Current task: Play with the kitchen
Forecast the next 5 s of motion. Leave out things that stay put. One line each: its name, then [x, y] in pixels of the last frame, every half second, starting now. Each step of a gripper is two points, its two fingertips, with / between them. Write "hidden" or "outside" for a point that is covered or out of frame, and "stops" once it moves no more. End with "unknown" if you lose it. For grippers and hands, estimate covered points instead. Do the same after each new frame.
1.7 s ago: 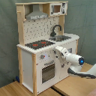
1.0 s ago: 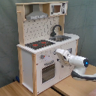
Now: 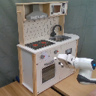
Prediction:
gripper: [55, 58]/[58, 63] [55, 61]/[59, 63] [56, 63]/[59, 64] [57, 66]/[61, 64] [61, 67]/[63, 64] [64, 68]/[66, 64] [68, 66]/[70, 62] [71, 65]/[73, 61] [70, 64]/[73, 60] [68, 62]/[71, 60] [66, 61]/[70, 61]

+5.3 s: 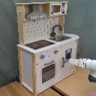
gripper: [66, 61]/[70, 61] [66, 61]/[69, 63] [65, 63]/[68, 65] [65, 62]/[68, 66] [64, 61]/[66, 66] [63, 60]/[65, 66] [62, 60]/[63, 67] [60, 60]/[61, 67] [59, 59]/[59, 67] [56, 59]/[56, 66] [53, 58]/[53, 66]

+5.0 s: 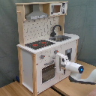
white oven door with window and gray handle: [48, 73] [49, 74] [50, 74] [51, 75] [52, 76] [53, 77] [53, 78] stops
gripper: [53, 58]/[53, 66] [52, 60]/[52, 64] [53, 63]/[53, 63] [54, 64]/[54, 64] [55, 65]/[55, 65] [56, 67]/[56, 67] [56, 68]/[56, 68] [55, 67]/[56, 71] [55, 66]/[56, 74] [54, 68]/[56, 76] [54, 67]/[56, 75]

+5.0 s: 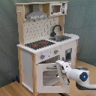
gripper: [54, 67]/[56, 75] [54, 65]/[56, 74] [54, 63]/[55, 71] [54, 58]/[56, 66] [56, 52]/[57, 61] [58, 47]/[59, 55] [58, 44]/[60, 51] [58, 41]/[61, 49] [58, 39]/[62, 46] [59, 36]/[63, 42] [59, 34]/[64, 40]

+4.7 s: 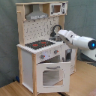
gripper: [59, 35]/[64, 41] [59, 34]/[64, 40] [59, 35]/[65, 40] [60, 37]/[67, 42] [62, 38]/[69, 42] [63, 39]/[71, 42] [65, 42]/[73, 44] [66, 45]/[75, 46] [65, 47]/[74, 48] [64, 50]/[73, 50] [63, 54]/[71, 53]

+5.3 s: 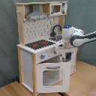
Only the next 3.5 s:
gripper: [62, 56]/[70, 55] [60, 59]/[68, 58] [59, 61]/[67, 61] [58, 63]/[66, 62] [62, 63]/[62, 63] [61, 65]/[61, 65] [61, 68]/[61, 68] [60, 71]/[60, 71]

